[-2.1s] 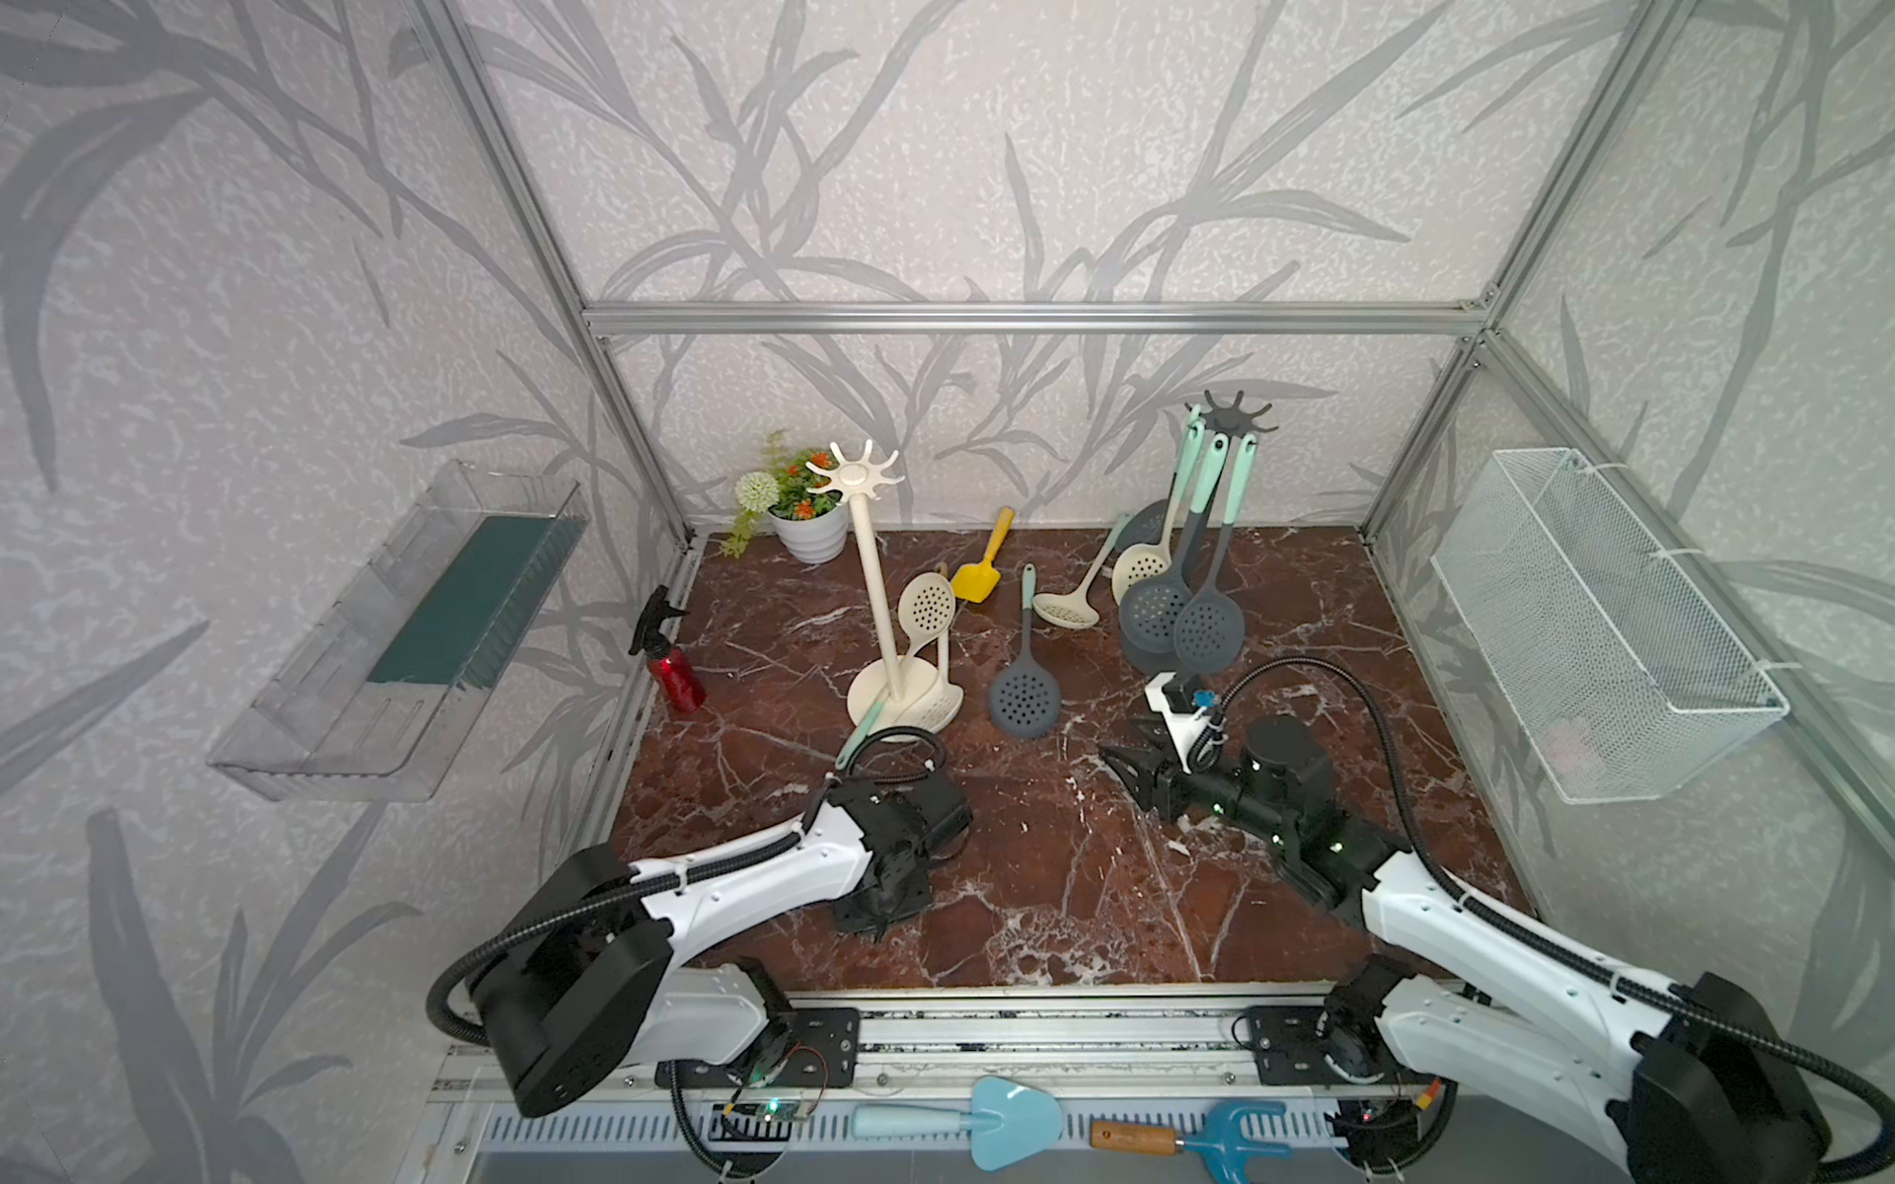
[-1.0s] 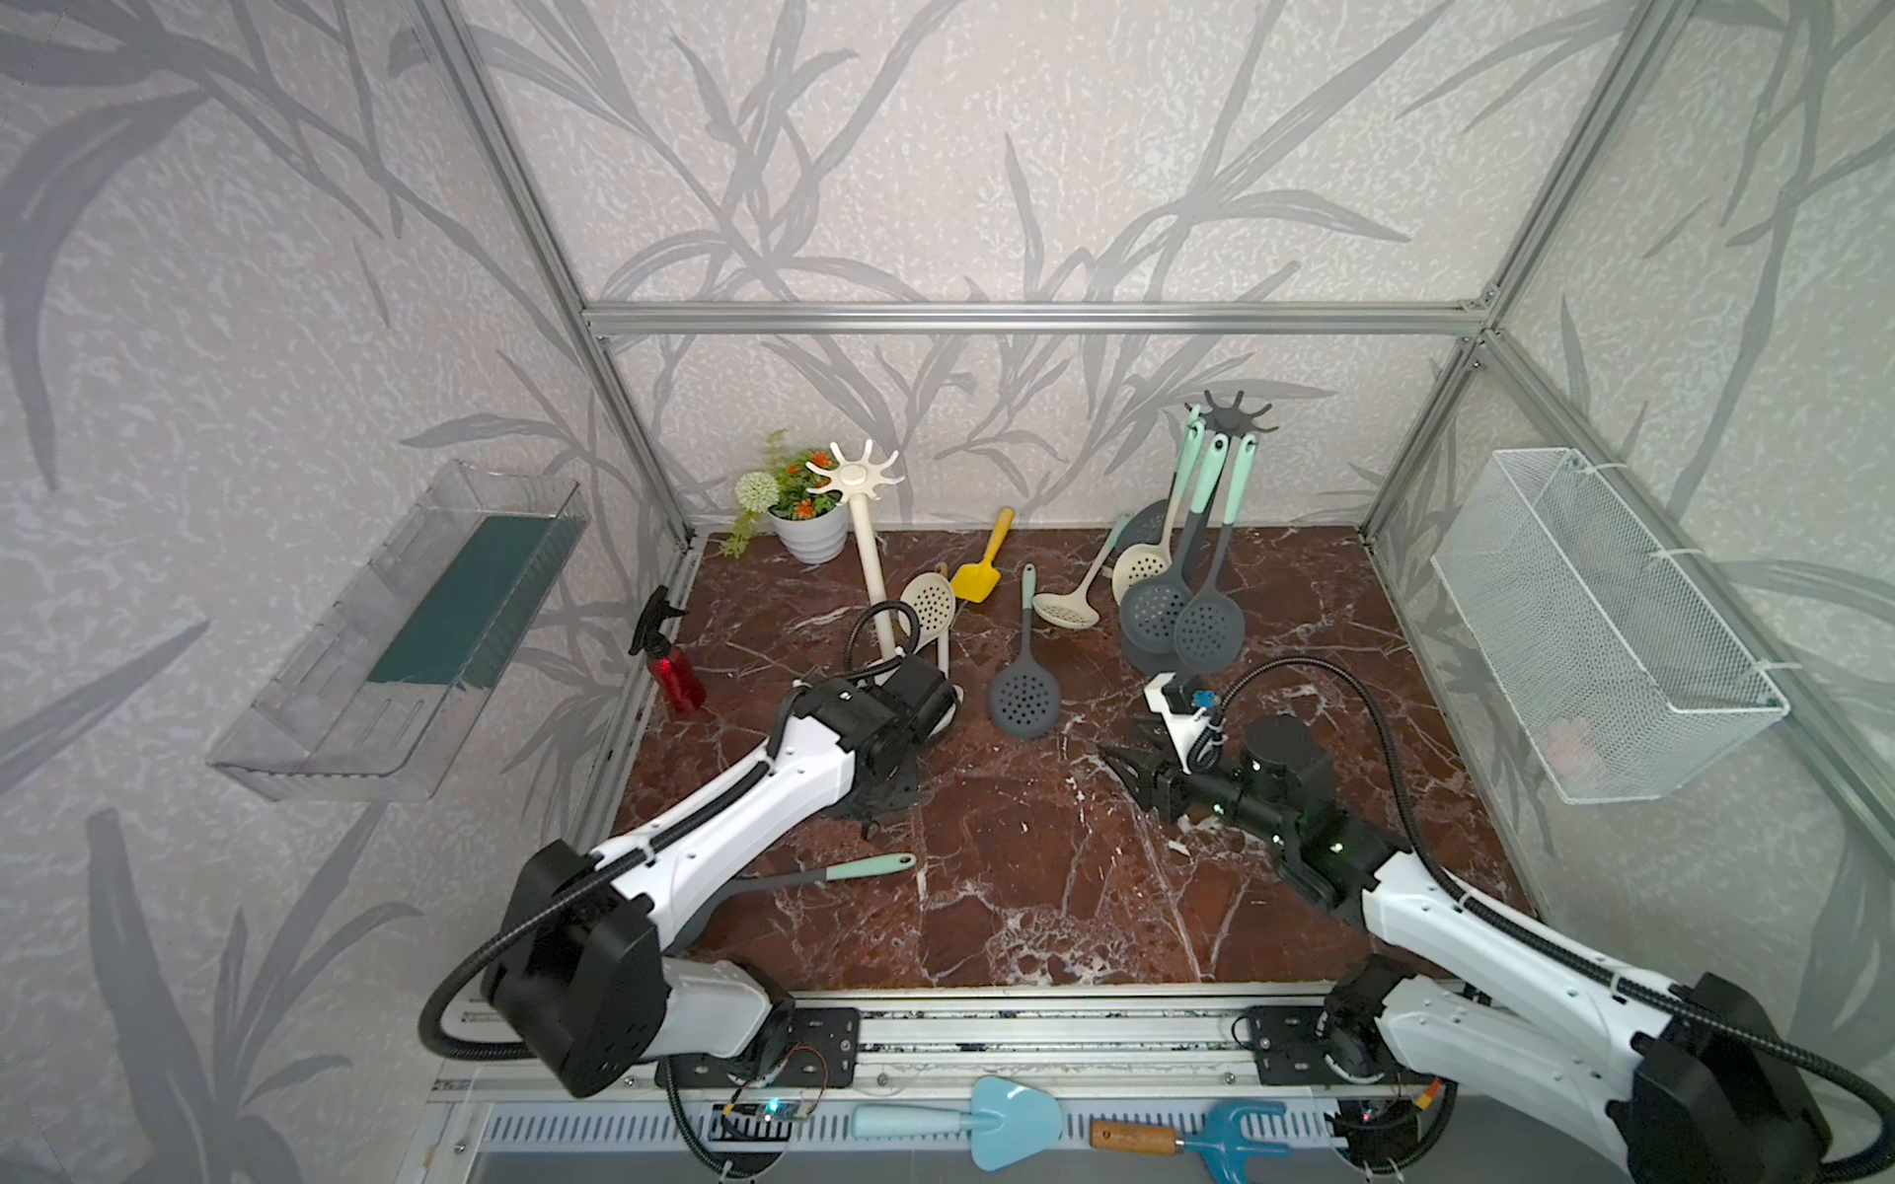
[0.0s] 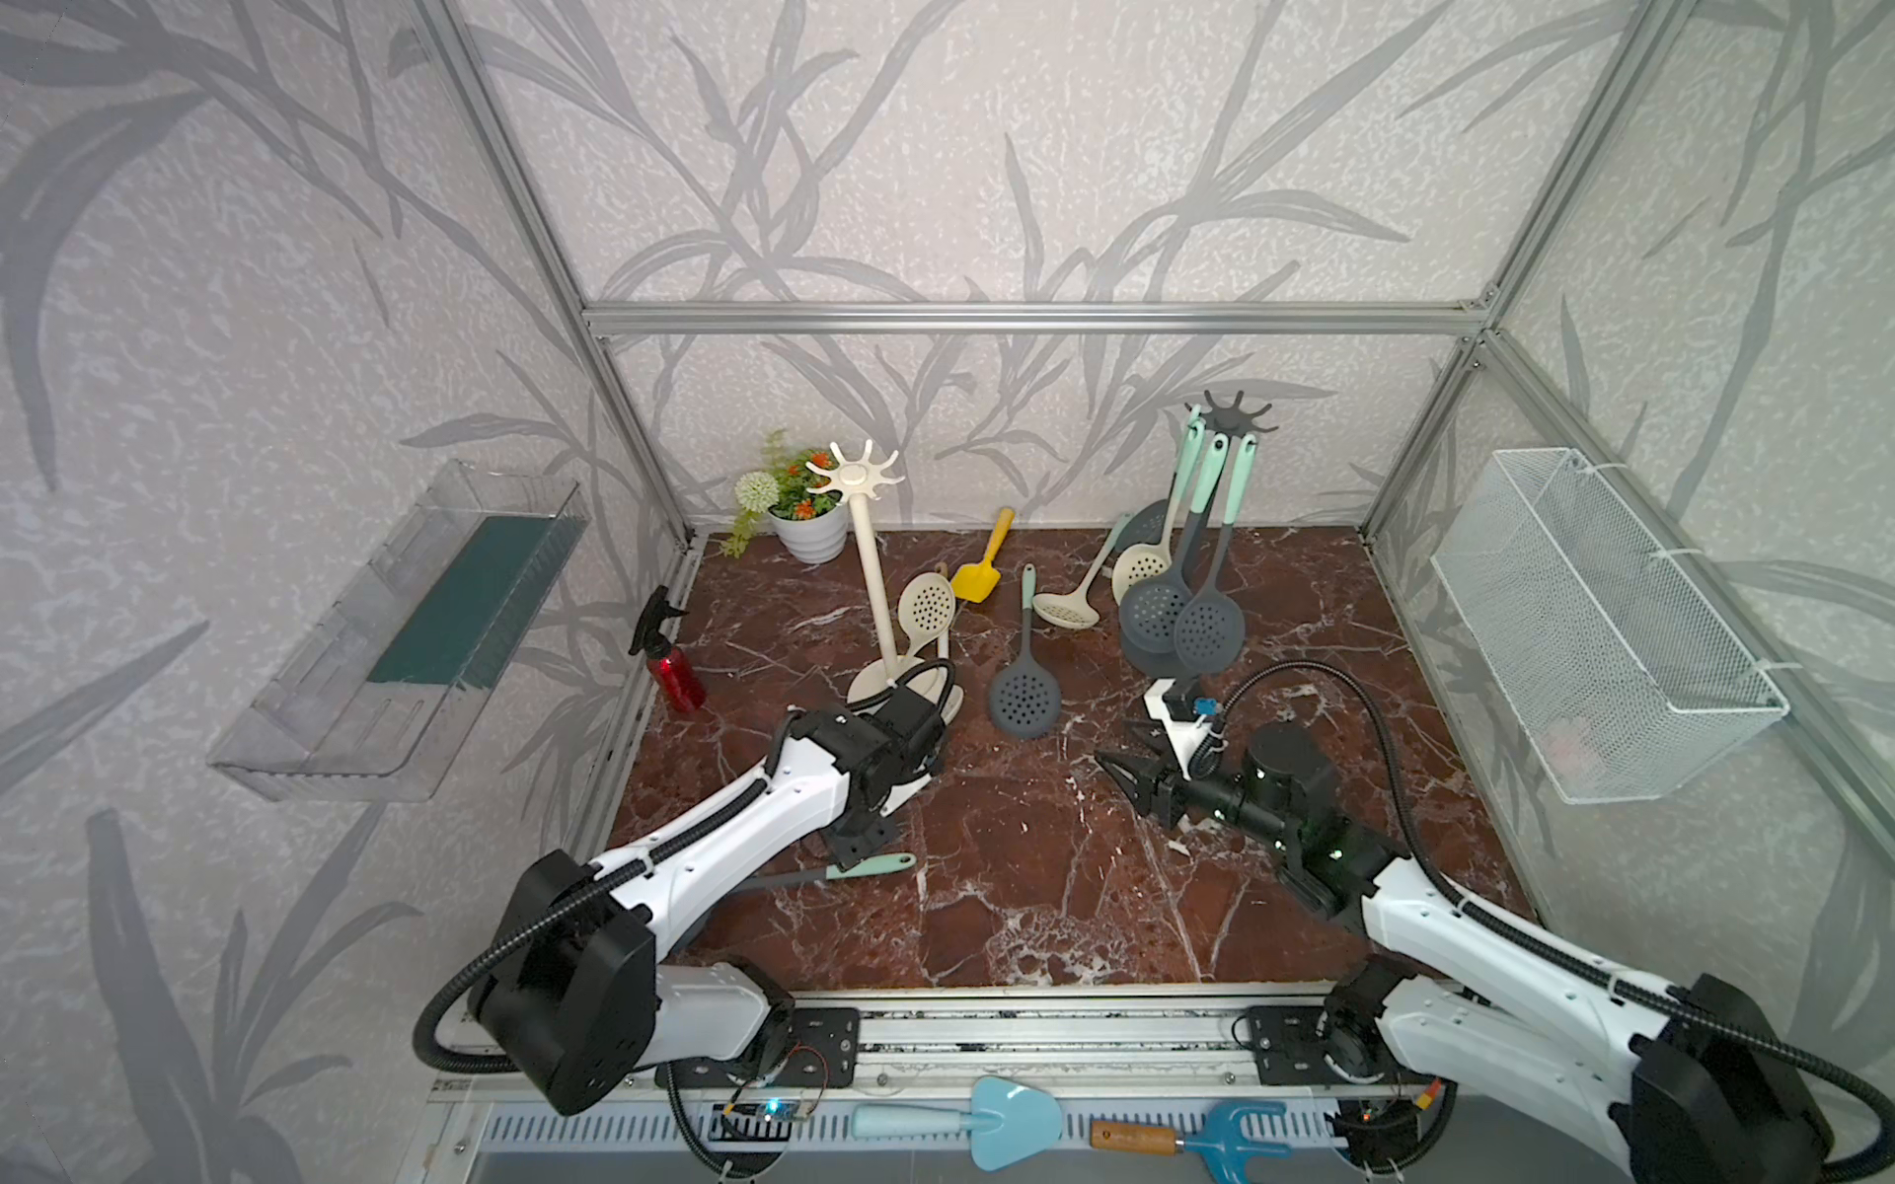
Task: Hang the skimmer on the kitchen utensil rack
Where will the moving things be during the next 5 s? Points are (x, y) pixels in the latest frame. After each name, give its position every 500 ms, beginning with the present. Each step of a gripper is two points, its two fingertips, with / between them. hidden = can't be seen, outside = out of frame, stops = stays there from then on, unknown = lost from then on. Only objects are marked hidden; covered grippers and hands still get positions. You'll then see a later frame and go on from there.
small grey skimmer with mint handle: (779, 885) (779, 885) (779, 885) (779, 885) (782, 882) (850, 864) (942, 822) (1004, 796) (1023, 778) (1036, 764) (1036, 762)
robot's left gripper: (834, 813)/(856, 850) (830, 846)/(846, 885) (841, 853)/(851, 884) (849, 864)/(856, 886) (860, 866)/(862, 874) (942, 803)/(944, 806) (1000, 769)/(1001, 771) (1031, 719)/(1032, 720) (1037, 701)/(1038, 702) (1033, 687)/(1034, 688) (1023, 684)/(1024, 685)
robot's right gripper: (1095, 756)/(1119, 727) (1095, 756)/(1119, 727) (1095, 756)/(1119, 727) (1097, 755)/(1121, 725) (1106, 753)/(1130, 722) (1120, 756)/(1143, 722) (1097, 775)/(1117, 737) (1052, 796)/(1074, 760) (1012, 792)/(1036, 761) (993, 761)/(1011, 742) (991, 756)/(1005, 742)

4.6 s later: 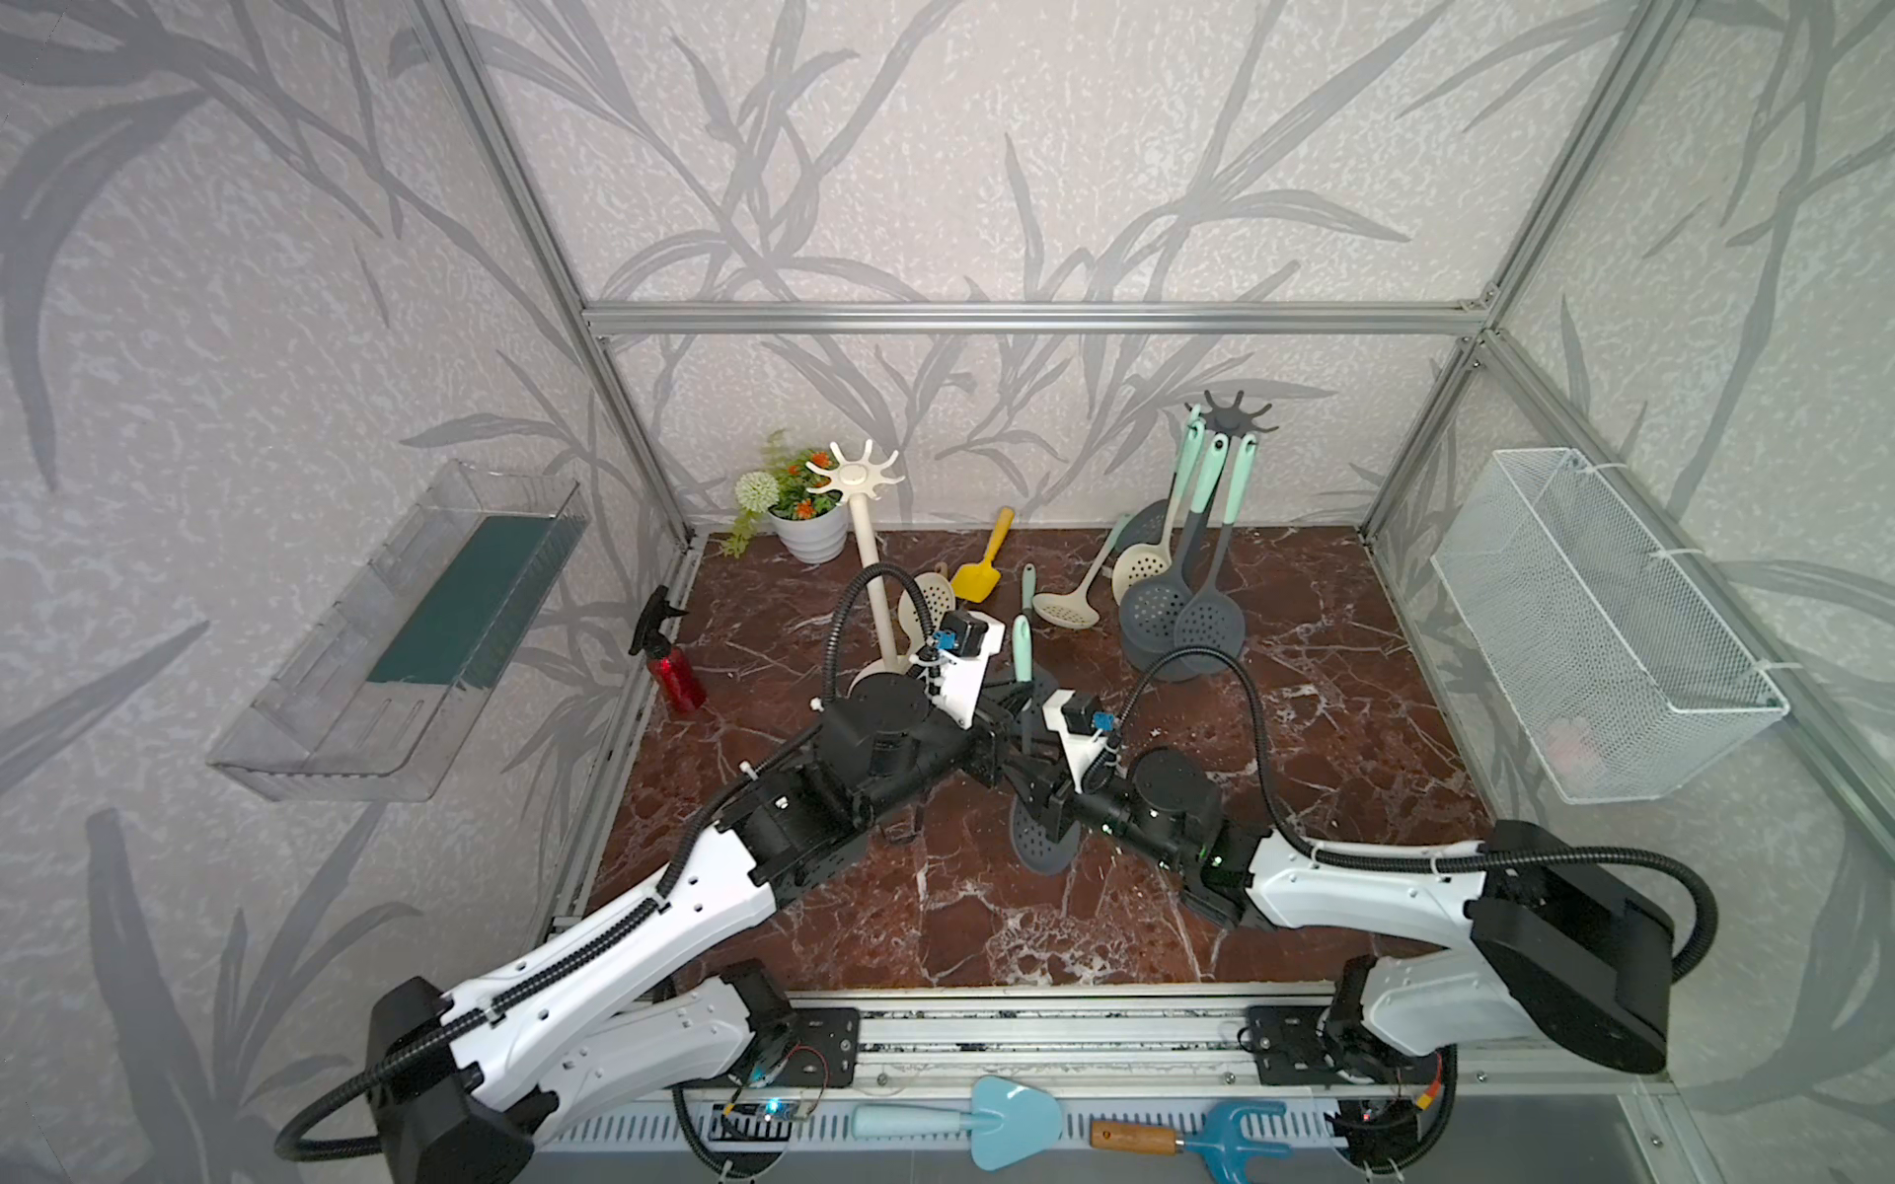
small grey skimmer with mint handle: (1036, 764) (1036, 762) (1059, 749) (1173, 693) (1286, 636) (1303, 588) (1302, 575) (1303, 578) (1302, 581) (1297, 583) (1275, 571)
robot's left gripper: (1031, 686)/(1032, 687) (1022, 685)/(1023, 686) (1004, 667)/(1027, 677) (1005, 660)/(1042, 682) (1030, 670)/(1068, 699) (983, 645)/(1038, 683) (988, 659)/(1038, 699) stops
robot's right gripper: (993, 757)/(1008, 740) (992, 750)/(1003, 739) (1011, 742)/(1016, 737) (1137, 689)/(1143, 686) (1263, 618)/(1270, 617) (1261, 572)/(1267, 571) (1259, 563)/(1264, 561) (1270, 570)/(1276, 568) (1265, 573)/(1271, 571) (1258, 578)/(1264, 576) (1247, 580)/(1261, 574)

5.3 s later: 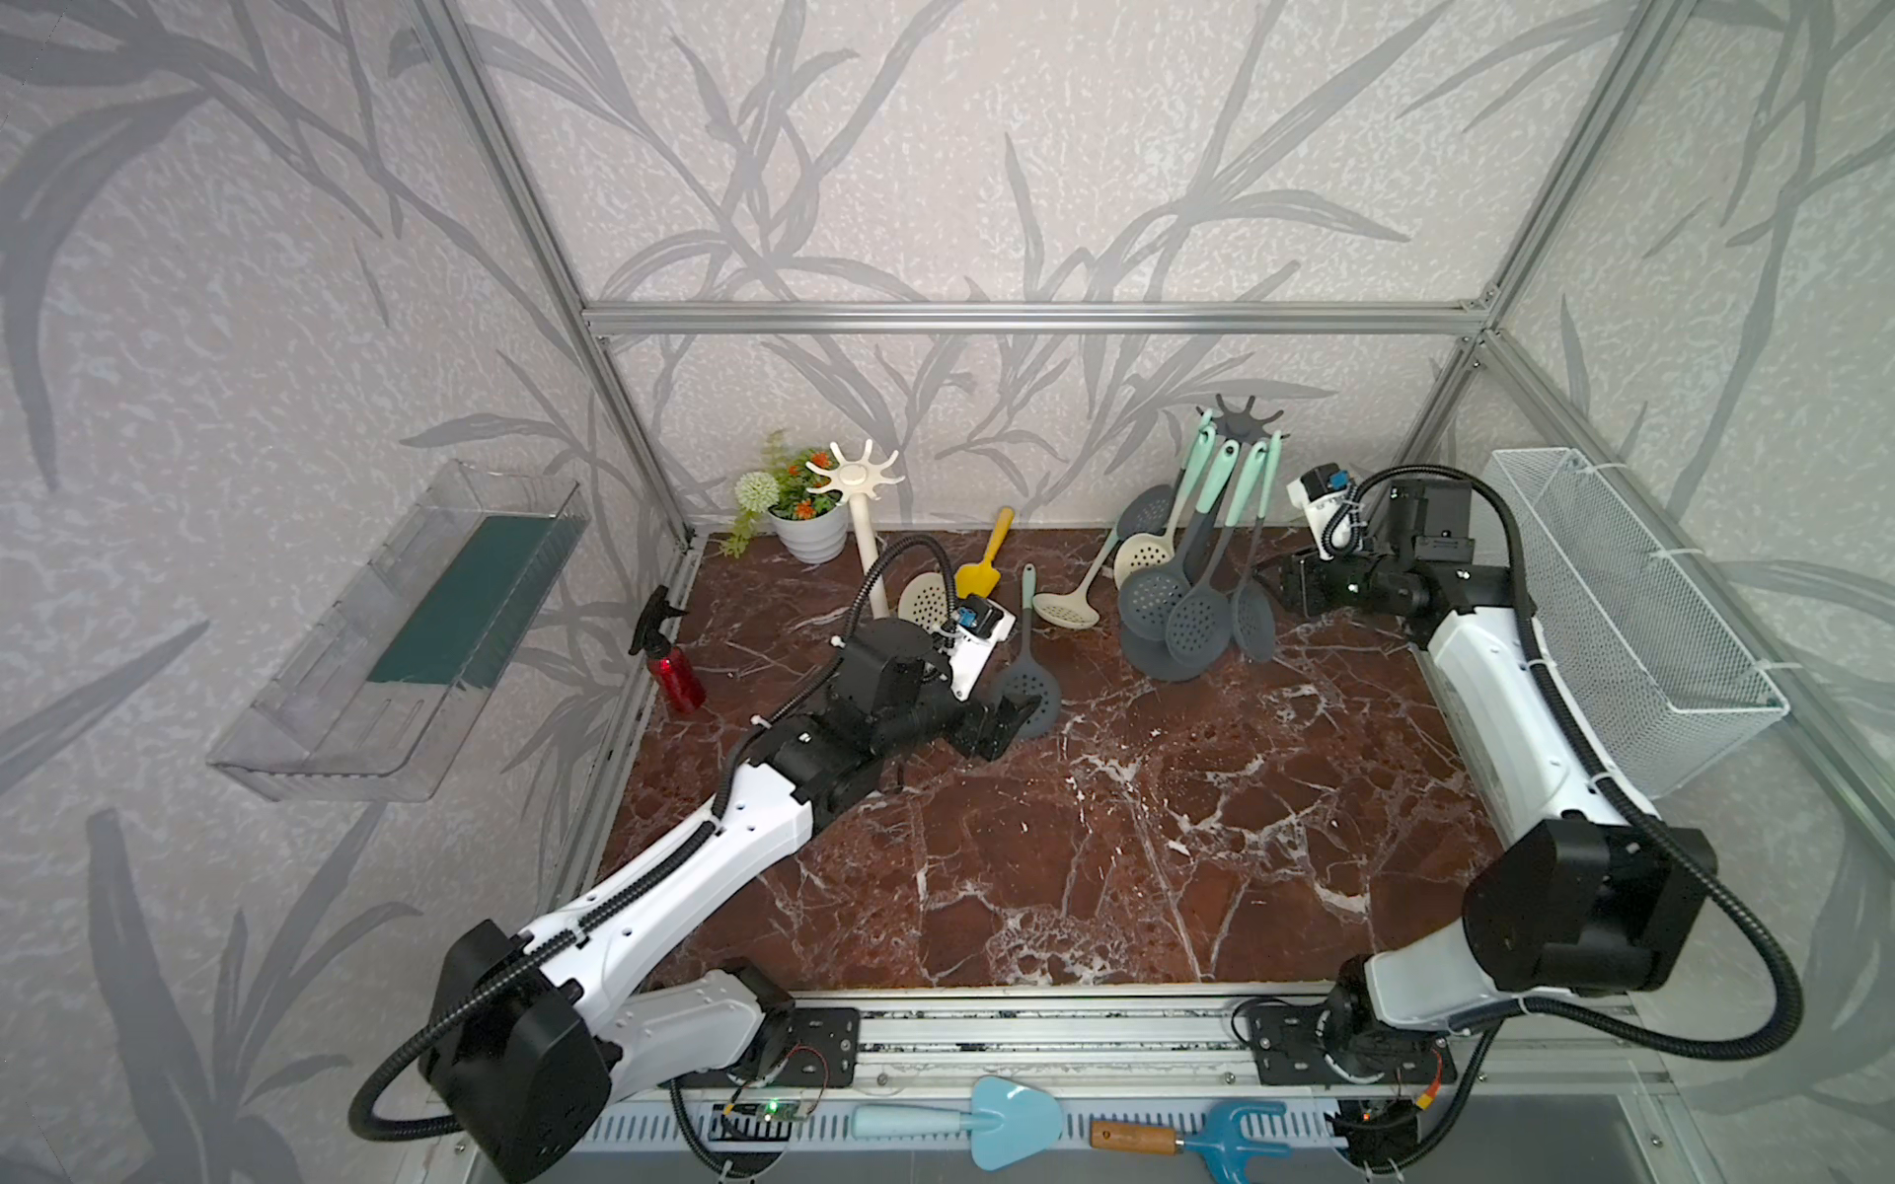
large grey skimmer with mint handle: (1024, 669) (1024, 669) (1024, 669) (1024, 669) (1024, 669) (1024, 669) (1024, 669) (1030, 654) (1035, 648) (1027, 723) (1025, 774)
robot's left gripper: (990, 660)/(1038, 700) (976, 658)/(1028, 694) (974, 659)/(1021, 679) (996, 681)/(1037, 694) (1026, 633)/(1063, 641) (1011, 628)/(1041, 635) (1018, 631)/(1039, 635) (1032, 624)/(1035, 624) (1046, 586)/(1049, 587) (1039, 674)/(1043, 675) (1035, 743)/(1039, 744)
robot's right gripper: (1254, 568)/(1279, 560) (1276, 613)/(1313, 608) (1172, 725)/(1208, 710) (1152, 788)/(1185, 772) (1137, 803)/(1166, 783) (1137, 806)/(1164, 784) (1133, 809)/(1160, 787) (1134, 806)/(1161, 783) (1138, 799)/(1164, 776) (1129, 794)/(1153, 777) (1107, 769)/(1126, 761)

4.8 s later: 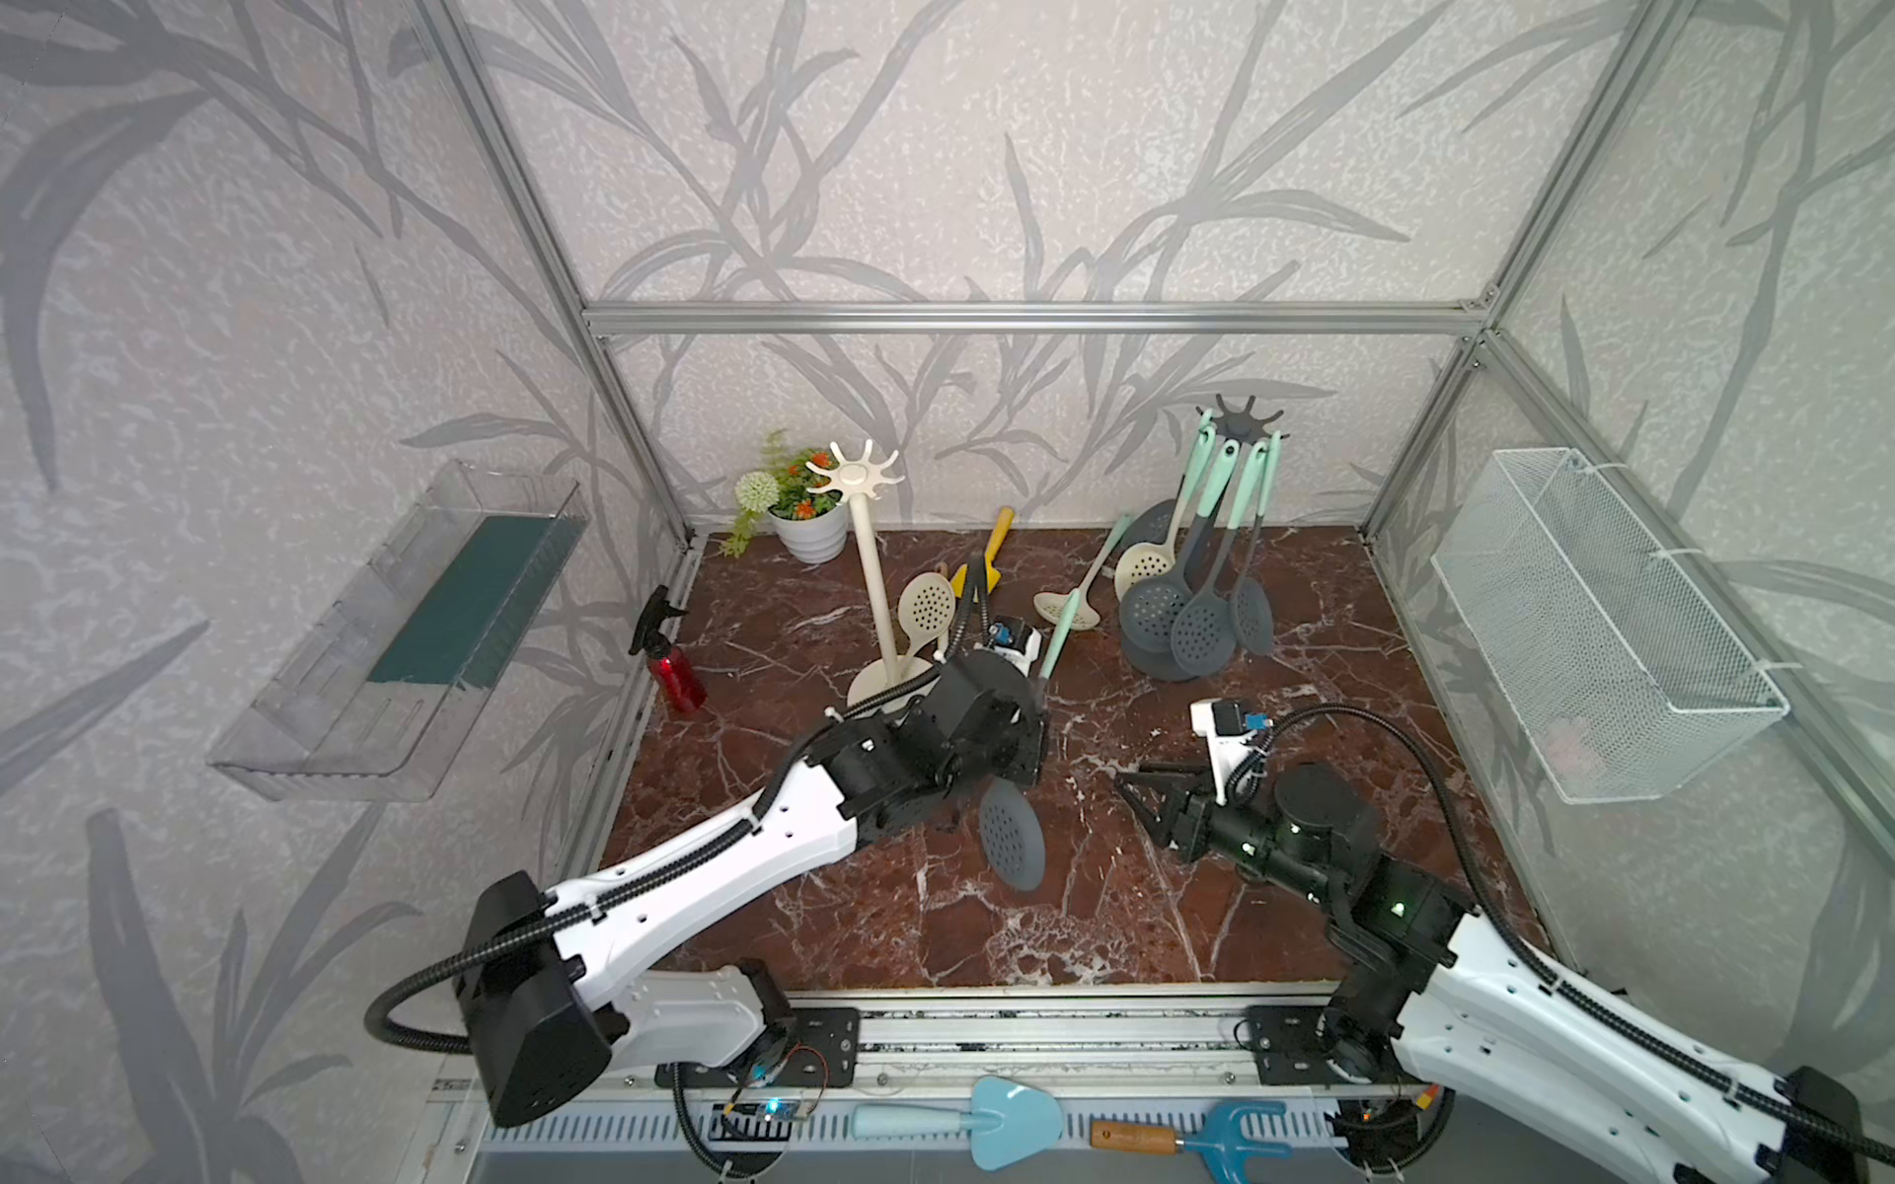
large grey skimmer with mint handle: (1027, 764) (1020, 789) (1013, 805) (1014, 803) (1028, 810) (1030, 817) (1027, 814) (1016, 784) (1021, 773) stops
robot's left gripper: (1038, 717)/(1042, 718) (1041, 756)/(1043, 757) (1032, 771)/(1033, 772) (1033, 767)/(1035, 768) (1020, 765)/(1031, 771) (1038, 746)/(1052, 754) (1040, 730)/(1043, 731) (1015, 701)/(1017, 702) (1030, 685)/(1032, 685) stops
robot's right gripper: (1115, 781)/(1136, 770) (1090, 728)/(1107, 725) (1041, 678)/(1056, 680) (1031, 654)/(1037, 655) (1012, 665)/(1019, 661) (1006, 691)/(1013, 684) (1010, 696)/(1025, 679) (1067, 726)/(1090, 706) (1049, 755)/(1070, 733) (992, 769)/(1011, 745) (977, 770)/(991, 751)

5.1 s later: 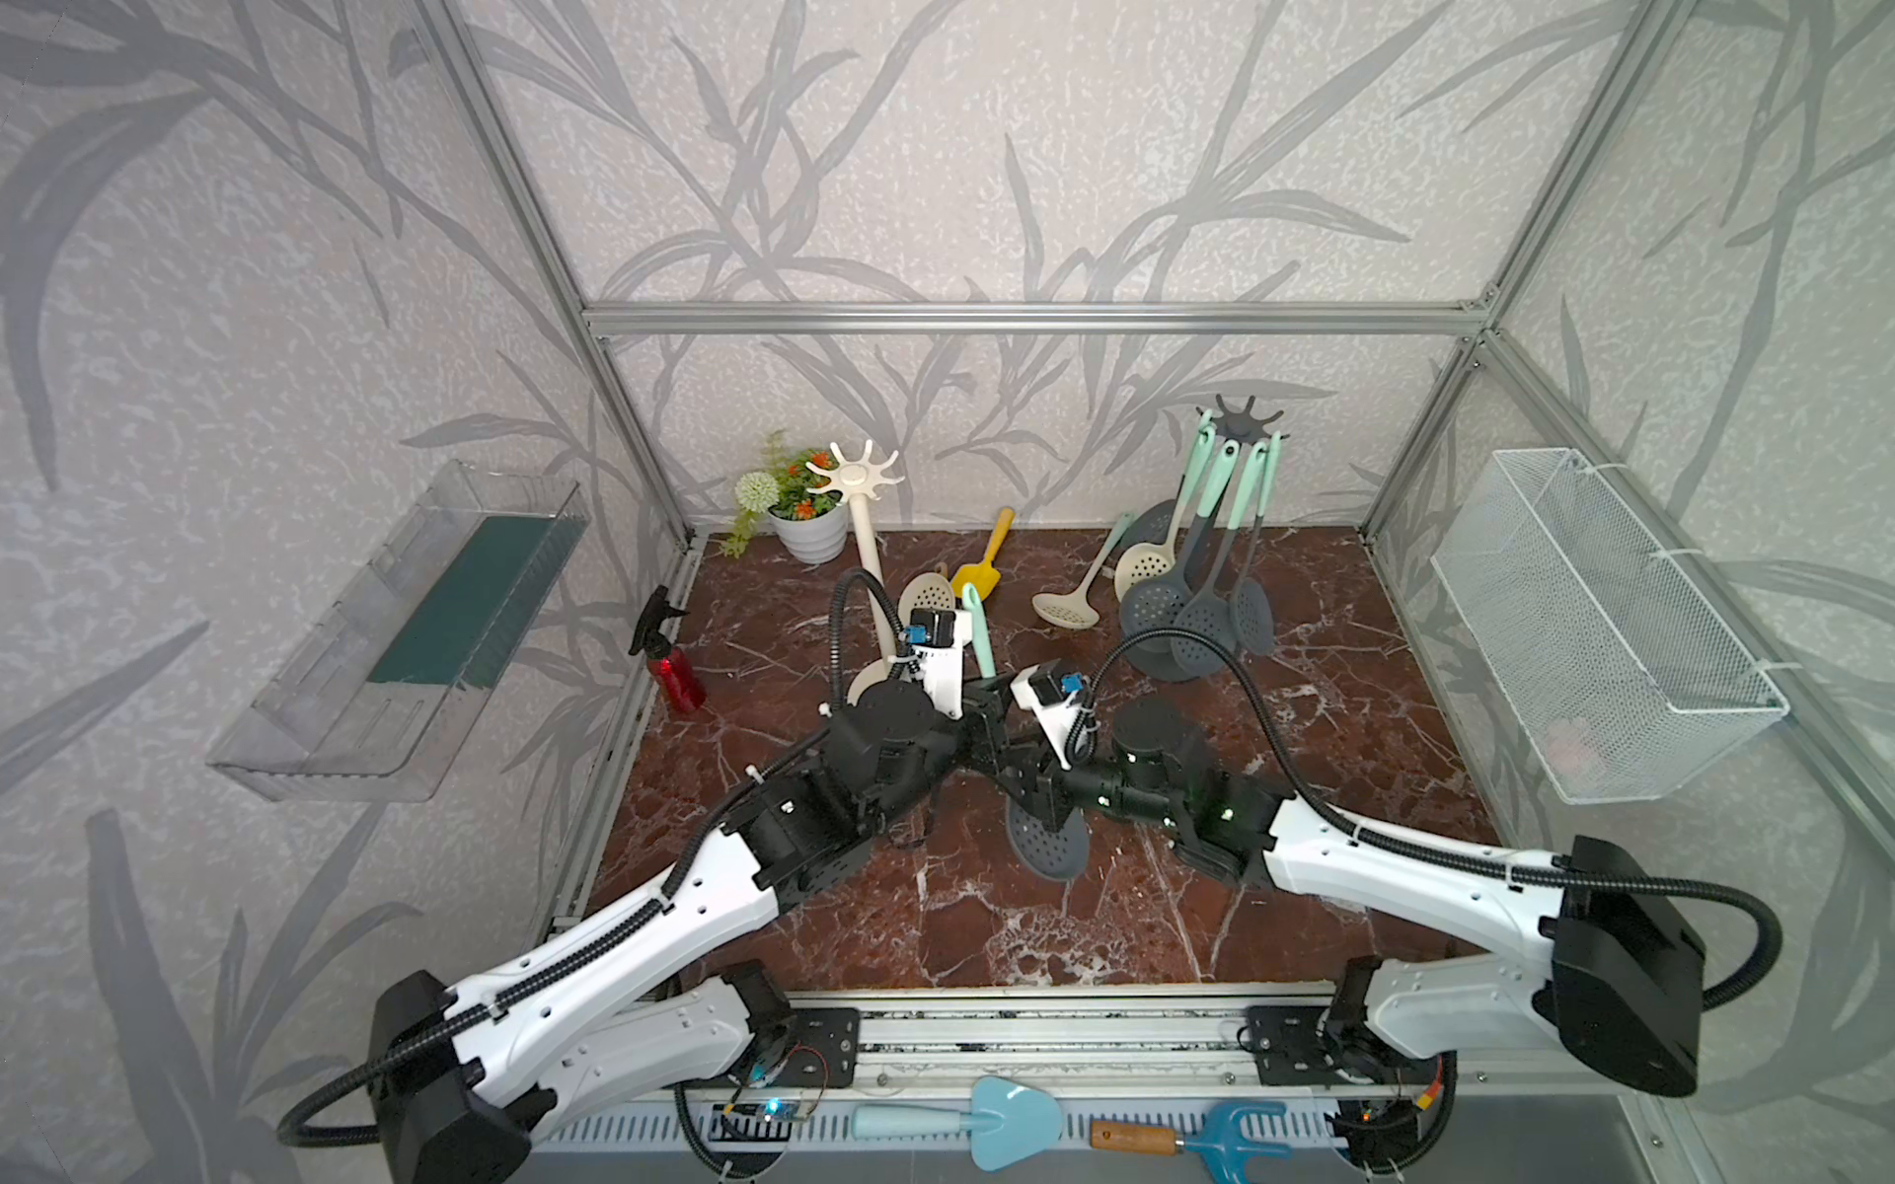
large grey skimmer with mint handle: (1019, 758) (1013, 740) (1008, 658) (983, 612) (970, 591) (975, 607) (982, 613) (976, 615) (969, 614) (961, 615) (946, 608)
robot's left gripper: (1014, 677)/(1017, 678) (968, 685)/(1005, 692) (874, 713)/(924, 722) (875, 737)/(923, 748) (876, 738)/(924, 750) (875, 740)/(922, 752) (875, 740)/(923, 752) (872, 741)/(919, 754) stops
robot's right gripper: (975, 765)/(985, 752) (974, 738)/(979, 732) (977, 672)/(982, 667) (943, 614)/(946, 609) (934, 609)/(937, 604) (942, 623)/(945, 618) (950, 629)/(953, 625) (938, 639)/(941, 634) stops

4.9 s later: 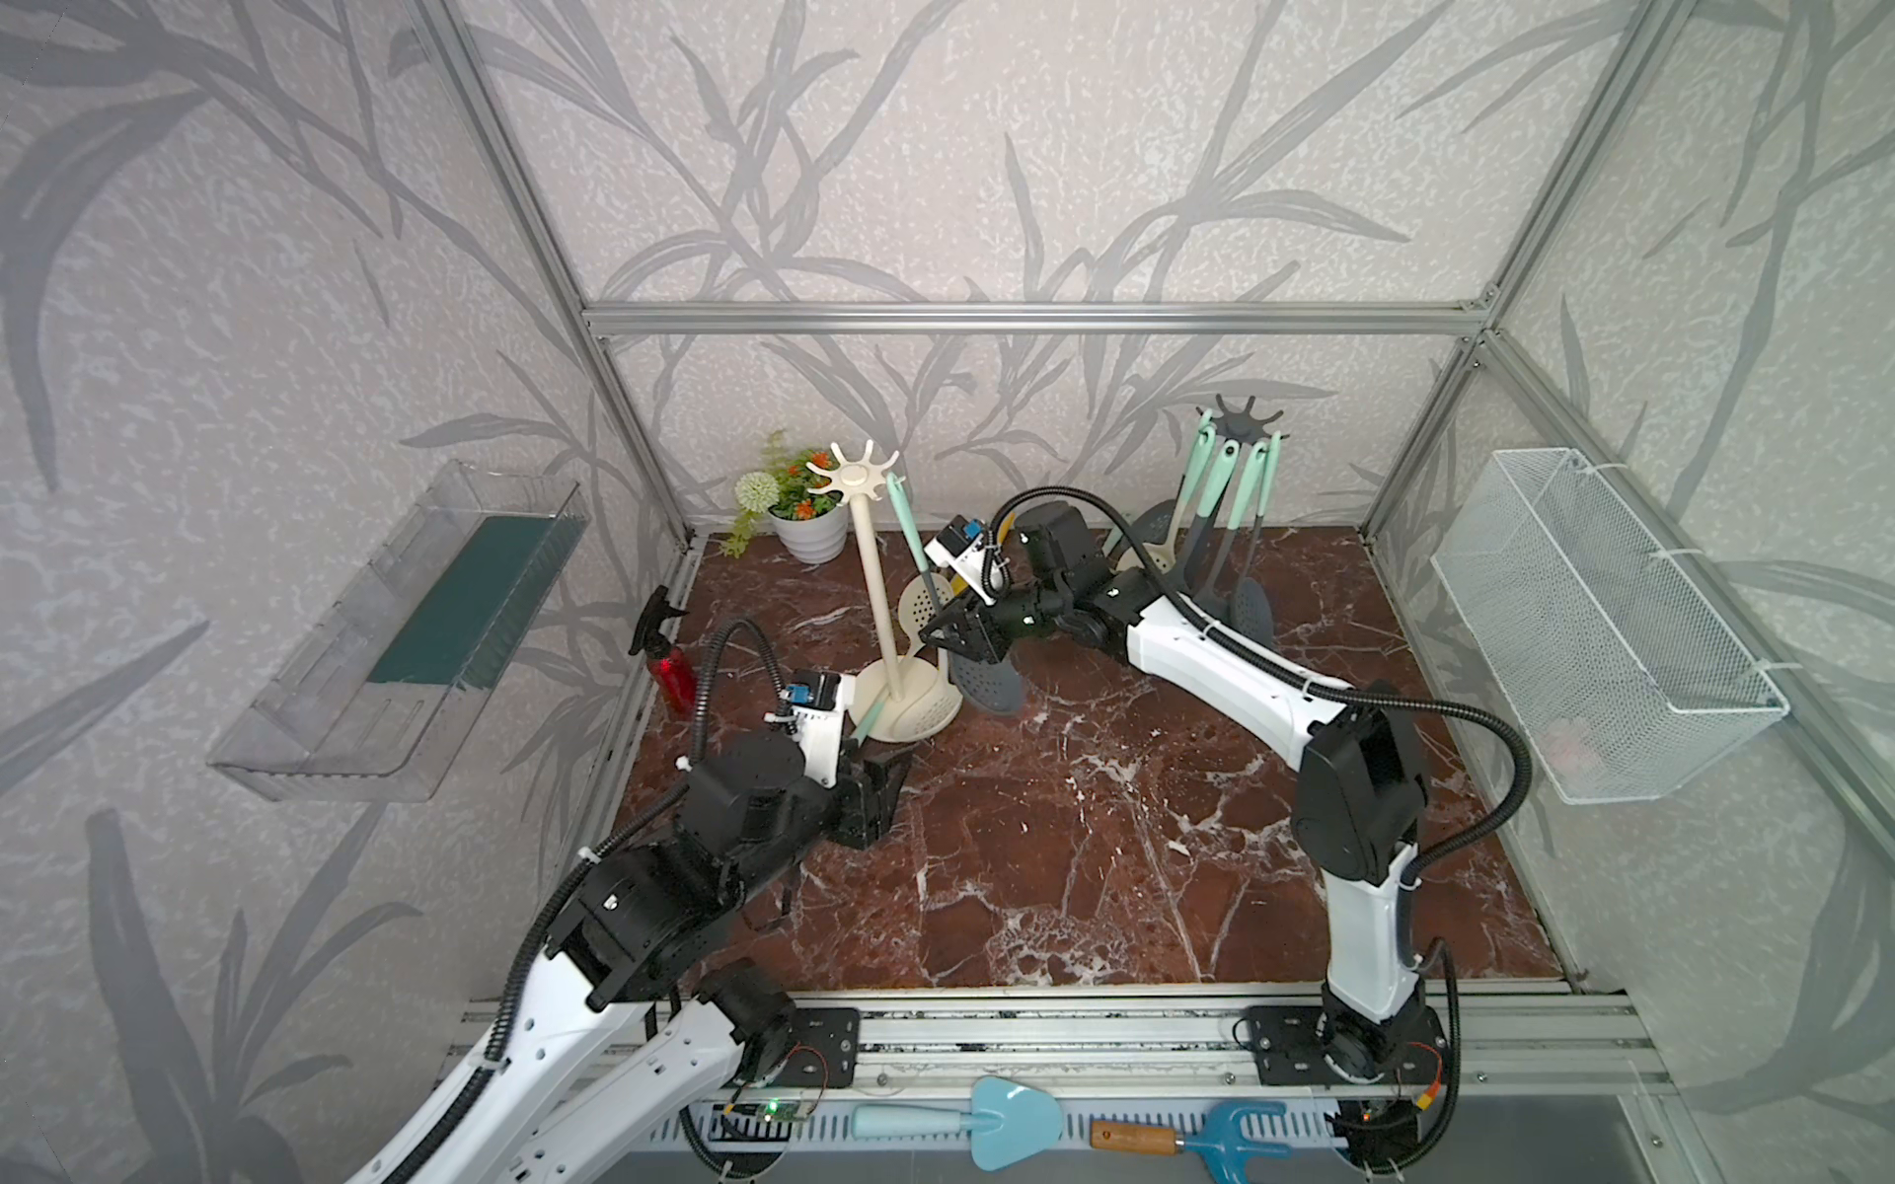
large grey skimmer with mint handle: (953, 613) (918, 589) stops
robot's right gripper: (922, 635)/(931, 624) (970, 639)/(992, 626) (1011, 640)/(1036, 638) (1023, 624)/(1049, 625) (1018, 576)/(1044, 580) (1048, 562)/(1072, 569) (1057, 568)/(1080, 576) (1067, 572)/(1090, 582) (1079, 572)/(1101, 583) (1077, 580)/(1094, 589) (1074, 582)/(1080, 585)

